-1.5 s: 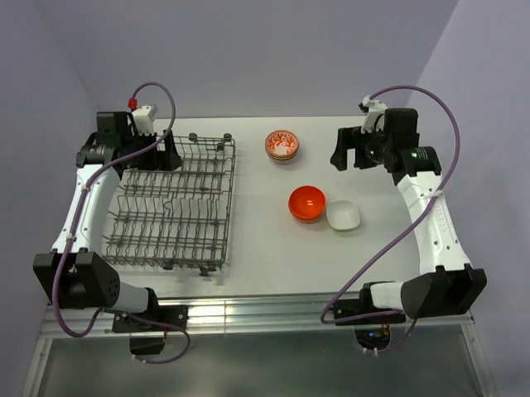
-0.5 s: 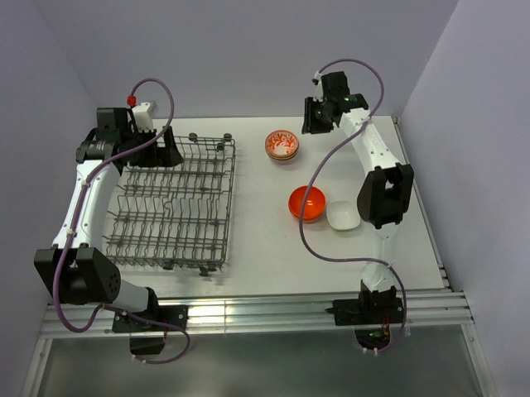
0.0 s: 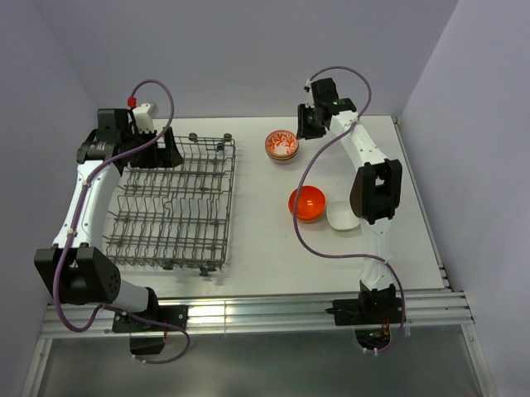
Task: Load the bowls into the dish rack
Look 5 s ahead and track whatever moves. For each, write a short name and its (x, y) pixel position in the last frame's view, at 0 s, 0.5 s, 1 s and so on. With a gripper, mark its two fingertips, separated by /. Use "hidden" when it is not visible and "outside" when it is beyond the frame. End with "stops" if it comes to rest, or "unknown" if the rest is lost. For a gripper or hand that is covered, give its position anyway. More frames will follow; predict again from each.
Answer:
orange and white patterned bowl: (282, 144) (282, 144) (282, 144) (282, 144) (280, 145) (276, 140) (271, 131) (259, 133) (245, 142) (239, 148) (235, 150)
robot's left gripper: (157, 161)/(183, 160) (157, 161)/(183, 160) (157, 161)/(184, 160) (158, 161)/(184, 160) (159, 160)/(184, 159) (161, 160)/(186, 159) (176, 153)/(196, 151) (207, 157)/(215, 151) (221, 159)/(227, 150) (223, 163)/(229, 152) (227, 164)/(230, 153)
robot's right gripper: (297, 138)/(305, 138) (292, 144)/(299, 144) (292, 142)/(299, 142) (292, 144)/(298, 144) (295, 142)/(295, 142) (292, 138)/(292, 138) (289, 124)/(289, 124) (276, 128)/(276, 128) (259, 137)/(259, 137) (252, 141)/(252, 141) (250, 143)/(250, 143)

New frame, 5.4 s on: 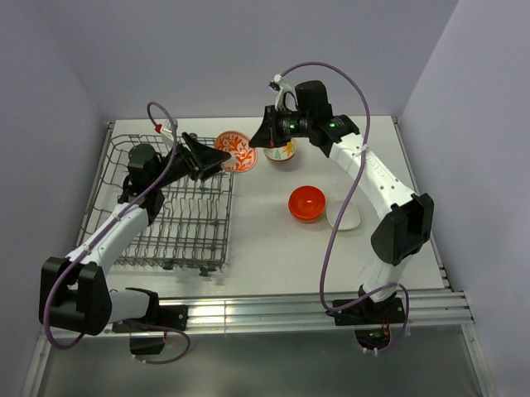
orange and white patterned bowl: (235, 151) (206, 153) (158, 147) (143, 158) (133, 174) (114, 223) (115, 222) (115, 222) (116, 222) (117, 222) hidden
robot's left gripper: (227, 164)/(230, 155) (199, 166)/(205, 155) (144, 155)/(159, 146) (127, 163)/(147, 159) (118, 156)/(137, 154) (125, 157)/(129, 157) (122, 188)/(138, 191) (125, 226)/(139, 230) (126, 224)/(138, 227) (132, 226)/(132, 226) (160, 196)/(161, 196)
robot's right gripper: (249, 144)/(249, 144) (239, 144)/(254, 142) (236, 173)/(246, 176) (227, 195)/(236, 199) (223, 199)/(230, 203) (224, 200)/(224, 200) (224, 200)/(225, 201) (223, 201)/(232, 205) (221, 195)/(237, 202) (237, 187)/(253, 195) (243, 158)/(255, 164)

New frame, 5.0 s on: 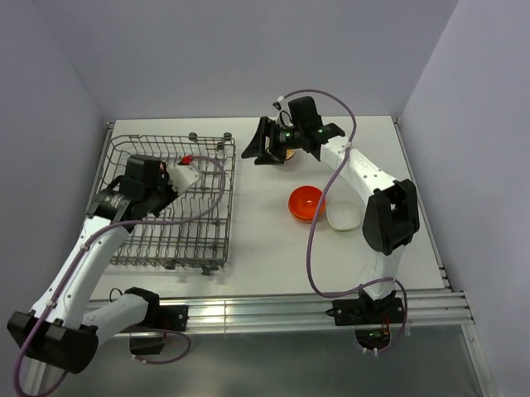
orange and white patterned bowl: hidden (188, 192) (195, 188) (199, 184) (206, 174) (212, 164) (214, 157) (211, 158) (203, 164) (188, 163) (169, 160)
robot's left gripper: (163, 196)/(163, 196) (188, 213)/(188, 214) (195, 208)/(195, 209) (198, 207)/(198, 207) (186, 178)/(201, 209) (168, 161)/(197, 173) (177, 163)/(195, 156) (188, 169)/(200, 157) (194, 172)/(203, 163) (193, 173)/(202, 163) (169, 168)/(185, 159)
robot's right gripper: (242, 156)/(255, 162) (216, 153)/(230, 151) (206, 182)/(219, 173) (211, 180)/(211, 180) (224, 169)/(224, 169) (224, 166)/(224, 166) (219, 160)/(219, 160) (215, 160)/(215, 160) (207, 166)/(207, 166) (202, 165)/(209, 165) (205, 165)/(218, 165)

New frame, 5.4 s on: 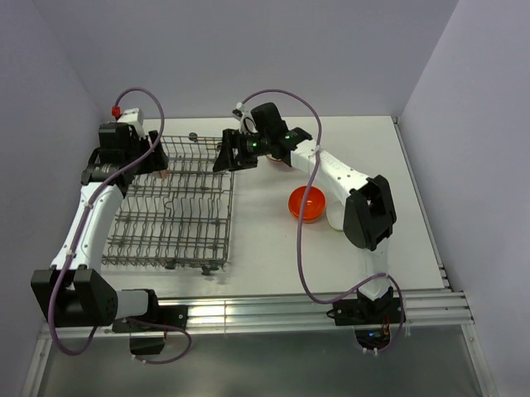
orange and white patterned bowl: (156, 158) (145, 163) hidden hidden (139, 171) (139, 171) (139, 171) (141, 174) stops
robot's left gripper: (145, 162)/(166, 158) (130, 159)/(152, 163) (127, 158)/(147, 165) (126, 161)/(145, 170) (128, 160)/(146, 169) (129, 162)/(150, 171) (129, 162)/(151, 171) (131, 163)/(155, 173) (133, 154)/(159, 164) (135, 147)/(164, 154) (141, 144)/(170, 149)
robot's right gripper: (214, 170)/(228, 169) (217, 175)/(232, 174) (219, 177)/(233, 177) (221, 177)/(236, 176) (223, 177)/(238, 177) (225, 177)/(240, 178) (227, 187)/(232, 188) (231, 181)/(231, 181) (230, 180)/(230, 180) (226, 173)/(243, 177) (248, 147)/(264, 150)

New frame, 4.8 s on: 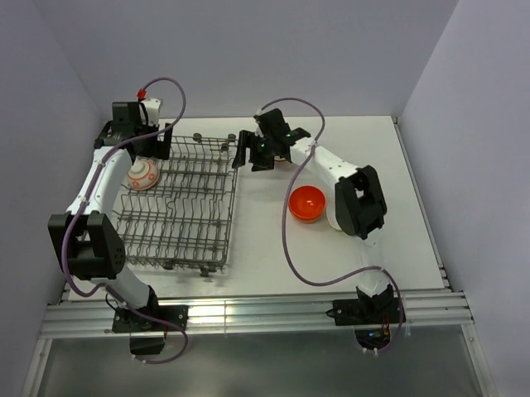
cream bowl with yellow flower: (280, 149) (280, 149) (280, 149) (280, 149) (279, 148) (278, 148) (277, 148) (279, 149) (278, 139) (266, 132) (245, 140)
robot's left gripper: (139, 146)/(167, 151) (140, 139)/(170, 140) (142, 139)/(172, 139) (143, 141)/(172, 141) (144, 141)/(173, 141) (145, 142)/(174, 142) (145, 142)/(174, 142) (149, 143)/(178, 143) (159, 143)/(185, 142) (189, 143)/(202, 135) (216, 157)/(224, 147)
robot's right gripper: (234, 166)/(252, 169) (289, 128)/(299, 130) (294, 142)/(302, 144) (293, 144)/(300, 146) (293, 144)/(299, 146) (293, 146)/(297, 147) (293, 146)/(293, 146) (297, 149)/(297, 149) (295, 143)/(295, 143) (288, 124)/(288, 124) (255, 140)/(255, 140)

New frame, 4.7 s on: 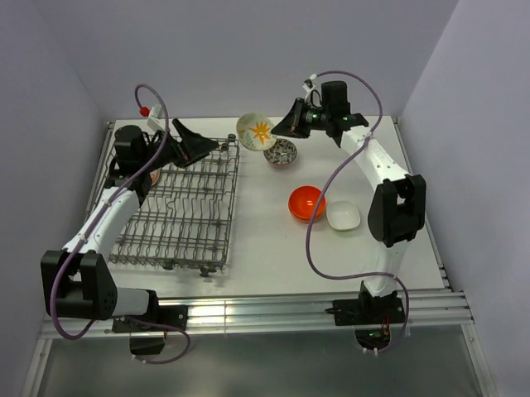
cream bowl with yellow flower: (256, 132) (234, 147) (225, 153) (222, 155) (200, 151) (175, 149) (169, 150) (159, 151) (152, 152) (162, 162) (165, 166)
robot's left gripper: (208, 152)/(217, 143) (217, 163)/(225, 152) (220, 164)/(223, 152) (219, 165)/(222, 155) (198, 162)/(201, 151) (167, 158)/(173, 148) (161, 158)/(171, 149) (150, 158)/(164, 151) (148, 150)/(167, 151) (155, 158)/(174, 165) (155, 158)/(172, 166)
robot's right gripper: (272, 132)/(272, 132) (247, 144)/(247, 144) (239, 149)/(239, 149) (237, 151)/(237, 151) (232, 151)/(243, 155) (235, 173)/(246, 179) (226, 193)/(236, 198) (227, 198)/(227, 198) stops

